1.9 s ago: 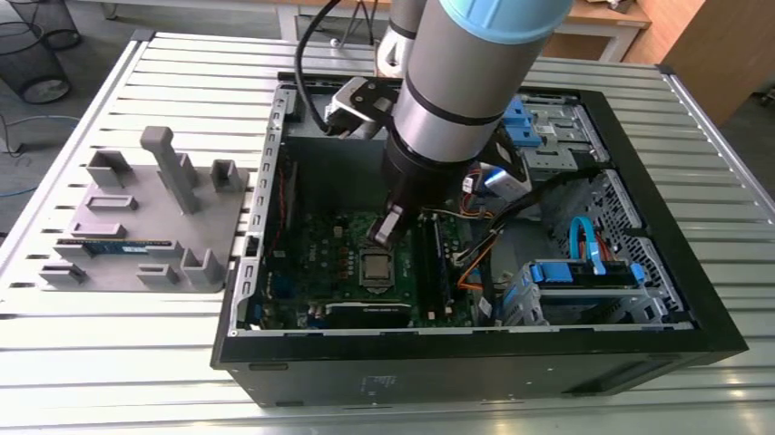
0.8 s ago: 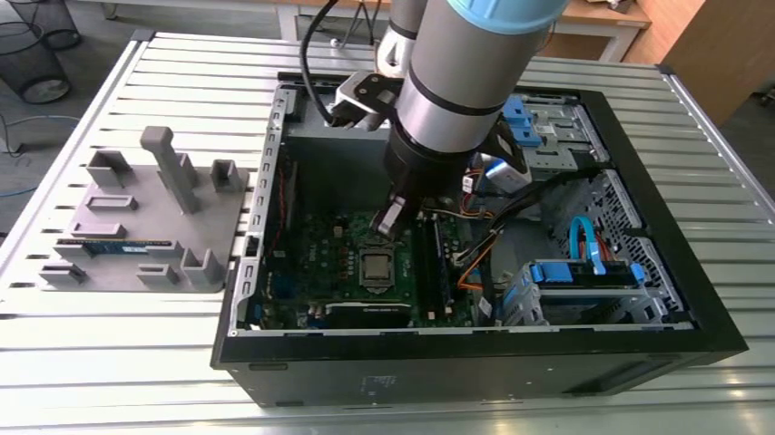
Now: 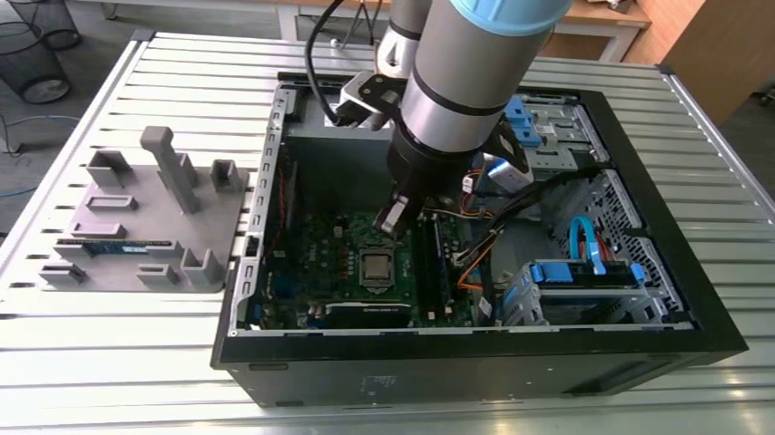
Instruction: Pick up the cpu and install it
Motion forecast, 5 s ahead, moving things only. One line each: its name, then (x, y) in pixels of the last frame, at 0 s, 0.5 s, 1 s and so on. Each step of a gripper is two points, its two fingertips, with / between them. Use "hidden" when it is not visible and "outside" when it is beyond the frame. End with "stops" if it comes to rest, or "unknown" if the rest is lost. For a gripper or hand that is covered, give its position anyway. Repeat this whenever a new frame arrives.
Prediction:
gripper: (400, 235)/(400, 236) (400, 235)/(400, 235) (400, 235)/(399, 235) (401, 236)/(400, 236) (401, 239)/(401, 239) (401, 242)/(401, 242) (402, 244)/(401, 245) (402, 245)/(402, 245) (402, 246)/(401, 246) stops

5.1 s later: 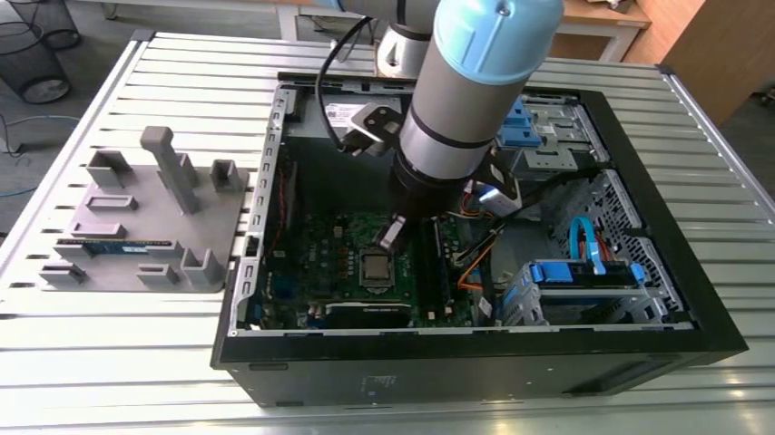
gripper: (401, 252)/(401, 253) (402, 256)/(401, 256) (401, 259)/(401, 259) (401, 259)/(401, 259) (401, 261)/(401, 261) (401, 261)/(401, 262) (401, 263)/(401, 264) stops

